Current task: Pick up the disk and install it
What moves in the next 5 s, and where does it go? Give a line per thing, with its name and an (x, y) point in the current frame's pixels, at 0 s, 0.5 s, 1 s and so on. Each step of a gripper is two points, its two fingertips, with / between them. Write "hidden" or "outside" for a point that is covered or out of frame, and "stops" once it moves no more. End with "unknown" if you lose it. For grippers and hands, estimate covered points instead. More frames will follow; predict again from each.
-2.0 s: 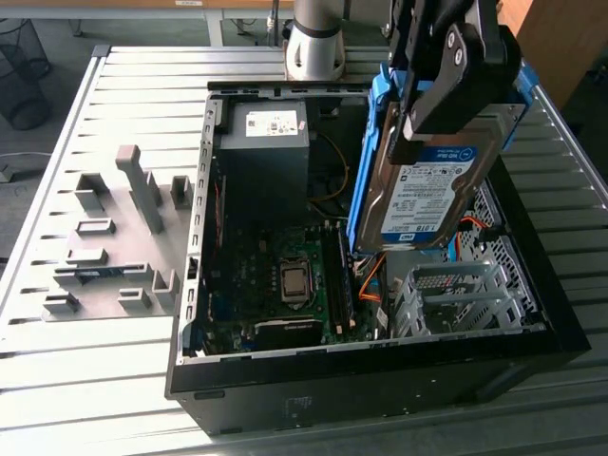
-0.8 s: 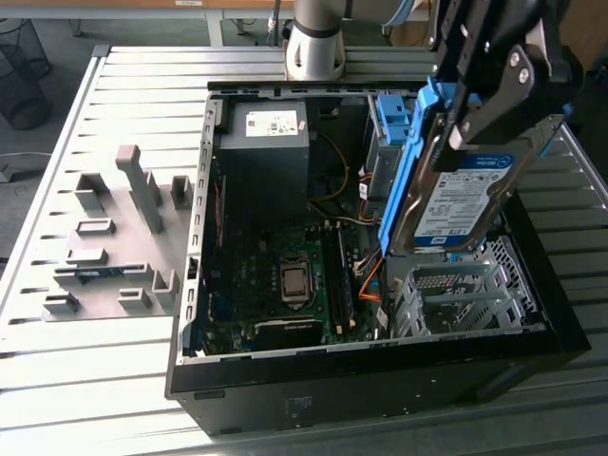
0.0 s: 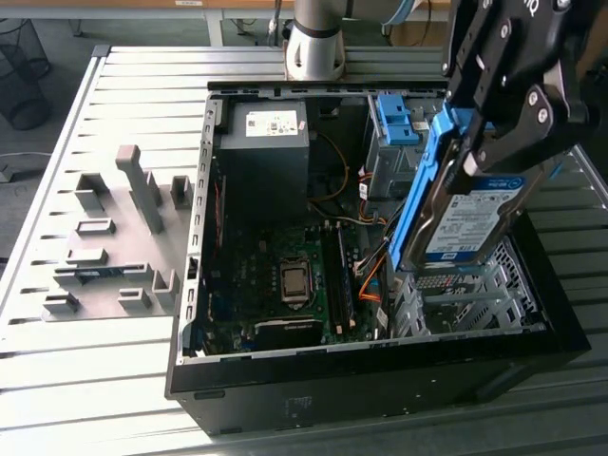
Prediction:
hard disk in blue caddy: (476, 197) (482, 202) (489, 208) (496, 214) (495, 220) (493, 227) (491, 233) (488, 241) (484, 248) (476, 260) (466, 276)
black two-finger gripper: (456, 193)/(451, 171) (465, 199)/(460, 177) (474, 205)/(468, 183) (483, 211)/(476, 190) (483, 218)/(476, 197) (480, 225)/(474, 204) (478, 232)/(472, 211) (476, 240)/(470, 219) (472, 248)/(465, 227) (472, 251)/(458, 217) (469, 254)/(454, 214)

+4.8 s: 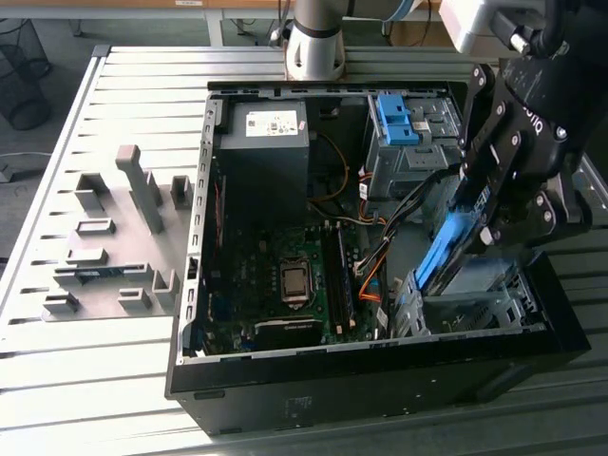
hard disk in blue caddy: (472, 268) (457, 287) (448, 299) stops
black two-finger gripper: (471, 253)/(454, 211) (466, 256)/(454, 220) (460, 257)/(452, 230) (452, 256)/(448, 240) (450, 259)/(447, 246) (448, 261)/(446, 249) (448, 261)/(446, 249) (457, 261)/(453, 248) (467, 260)/(463, 248) (477, 258)/(472, 246) (480, 253)/(475, 242)

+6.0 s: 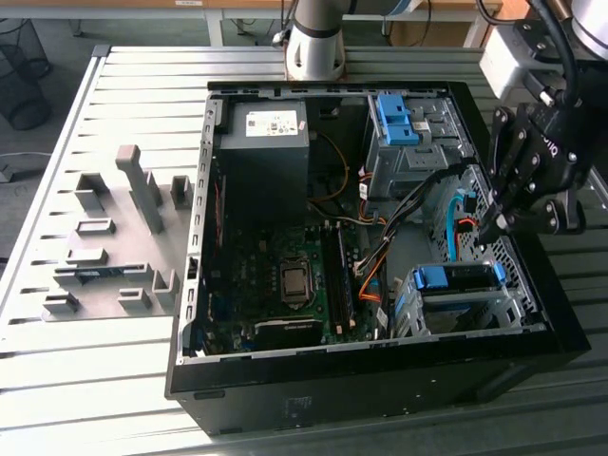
black power connector with red and orange wires: (482, 231) (482, 231) (482, 231) (482, 231) (480, 231) (478, 232) (476, 236) (474, 240) (474, 244) stops
black two-finger gripper: (486, 243)/(483, 234) (486, 243)/(480, 224) (485, 244)/(478, 222) (484, 246)/(476, 224) (481, 247)/(474, 228) (476, 247)/(472, 233) (473, 252)/(469, 238) (472, 258)/(467, 245) (473, 263)/(468, 249) stops

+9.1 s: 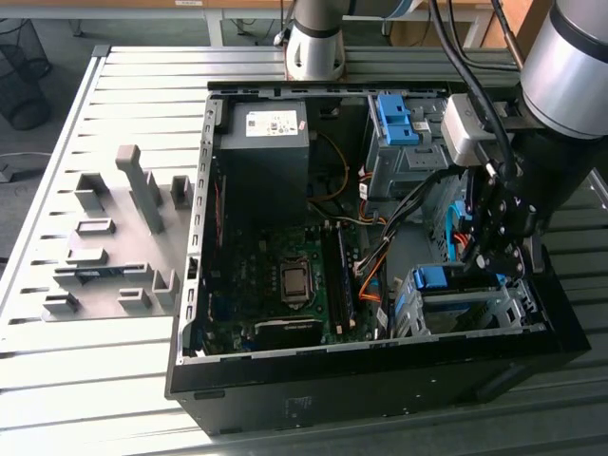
black two-finger gripper: (468, 274)/(465, 260) (472, 271)/(468, 256) (474, 266)/(469, 253) (473, 264)/(469, 252) (473, 264)/(469, 252) (473, 264)/(469, 252) (471, 264)/(468, 252) (468, 265)/(465, 253) (464, 263)/(460, 250) (465, 258)/(461, 245) (467, 249)/(463, 237)

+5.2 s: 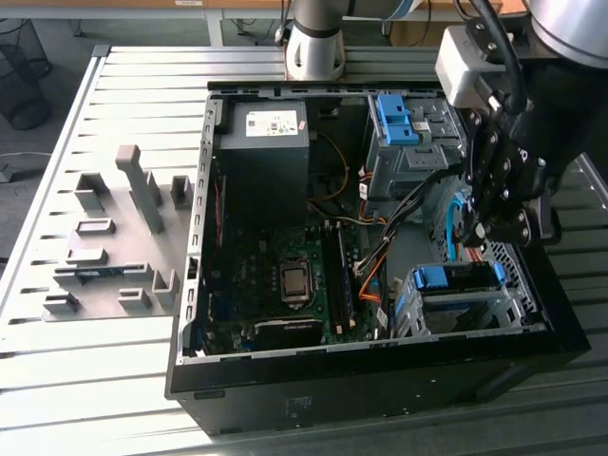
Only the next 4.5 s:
black two-finger gripper: (468, 246)/(464, 234) (471, 233)/(466, 221) (468, 219)/(464, 208) (465, 209)/(461, 197) (465, 209)/(460, 195) (465, 210)/(458, 192) (465, 213)/(458, 194) (465, 218)/(458, 199) (465, 223)/(459, 203) (465, 227)/(459, 207)

